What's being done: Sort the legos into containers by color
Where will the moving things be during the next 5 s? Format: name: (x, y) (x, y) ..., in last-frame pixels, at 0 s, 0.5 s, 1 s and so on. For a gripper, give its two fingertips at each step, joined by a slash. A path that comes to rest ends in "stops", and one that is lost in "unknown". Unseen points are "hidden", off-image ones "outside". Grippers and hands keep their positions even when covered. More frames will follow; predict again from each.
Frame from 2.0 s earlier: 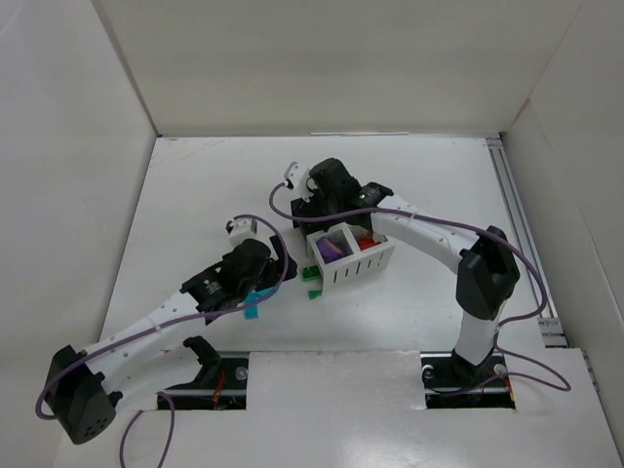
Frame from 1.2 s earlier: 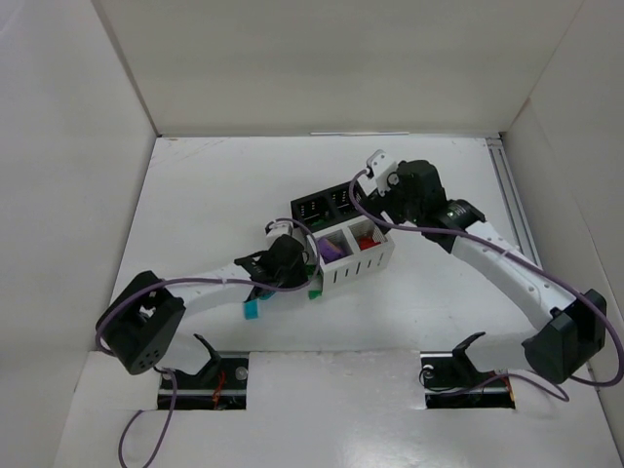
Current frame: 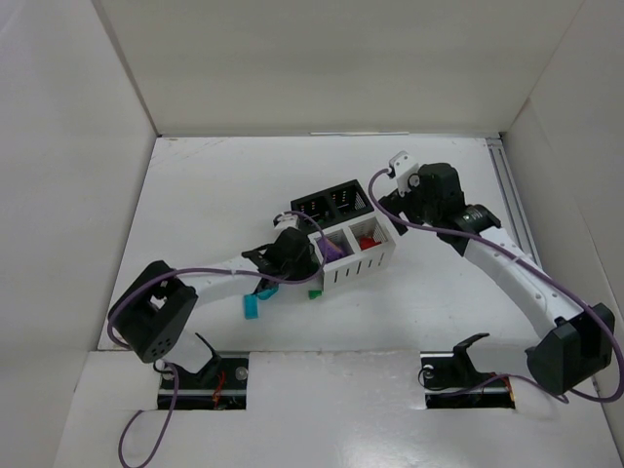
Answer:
larger green lego brick: hidden (310, 267) (303, 250) (300, 221) (313, 199) hidden (320, 218) stops
robot's left gripper: (300, 272)/(312, 270) (304, 269)/(306, 268) (299, 259)/(300, 259) (301, 211)/(302, 211) (302, 208)/(314, 206) (263, 225)/(298, 215) (226, 268)/(256, 246) (217, 266)/(246, 241) (214, 267)/(243, 242) (212, 267)/(241, 241) (222, 263)/(252, 239)
robot's right gripper: (393, 215)/(419, 195) (392, 216)/(418, 195) (394, 224)/(420, 203) (404, 220)/(432, 200) (402, 225)/(427, 199) (340, 280)/(343, 243) (307, 311)/(295, 283) (312, 309)/(303, 288) (312, 297)/(306, 279) (310, 294)/(308, 288) (302, 272)/(300, 265)

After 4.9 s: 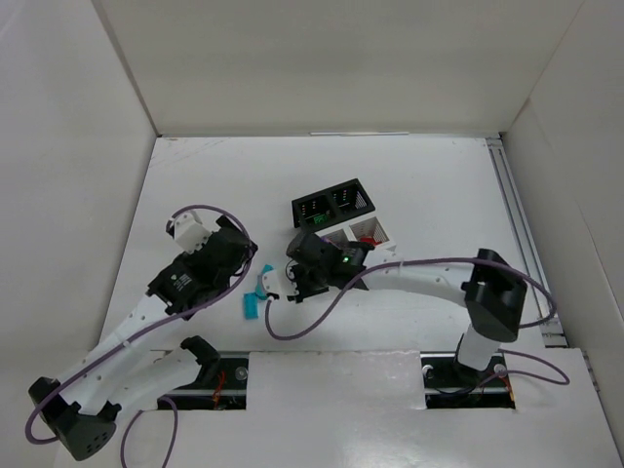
small teal lego brick: (267, 271) (267, 271) (267, 271) (267, 271) hidden hidden hidden hidden (346, 210) stops
robot's left gripper: (217, 264)/(246, 239) (233, 263)/(263, 243) (245, 266)/(275, 251) (257, 272)/(277, 264) (263, 271)/(273, 268) (291, 192)/(301, 189) (341, 184)/(350, 184) (322, 188)/(357, 188) (245, 252)/(279, 236) (221, 279)/(250, 256) (222, 280)/(250, 255)
robot's right gripper: (303, 287)/(301, 281) (319, 209)/(320, 202) (314, 219)/(318, 190) (333, 216)/(343, 183) (357, 219)/(372, 187) (421, 215)/(456, 194) (433, 216)/(470, 198) (407, 225)/(436, 198) (307, 300)/(301, 263) (279, 304)/(263, 274) (272, 300)/(258, 273)

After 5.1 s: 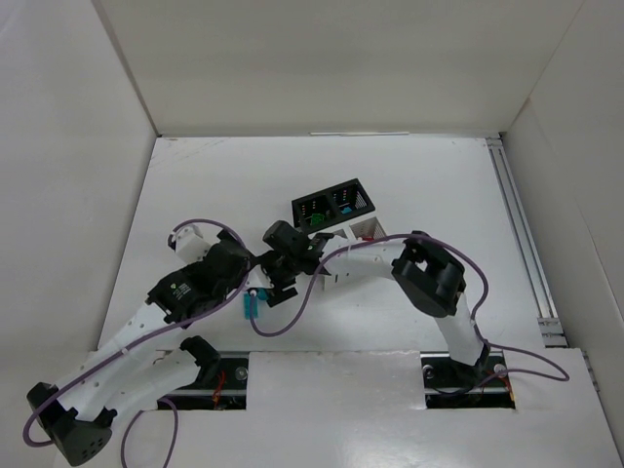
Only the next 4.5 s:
rounded teal lego brick: (266, 288) (265, 288) (300, 238) (343, 180) (344, 201) hidden (350, 208) stops
long teal lego brick: (251, 305) (250, 305) (250, 305) (250, 305) (250, 305) (253, 303) (262, 285) hidden hidden (352, 203)
robot's left gripper: (222, 280)/(250, 254) (216, 281)/(243, 254) (221, 271)/(248, 244) (234, 279)/(263, 256) (242, 302)/(271, 281) (246, 308)/(269, 292) (257, 293)/(265, 288) (296, 192)/(305, 188) (335, 183)/(345, 182) (333, 191)/(359, 188)
robot's right gripper: (272, 299)/(259, 275) (270, 297)/(263, 283) (304, 221)/(305, 203) (346, 188)/(354, 174) (345, 197)/(362, 172) (361, 203)/(381, 176) (383, 213)/(408, 188) (448, 221)/(488, 210) (448, 228)/(486, 217) (448, 228)/(486, 217)

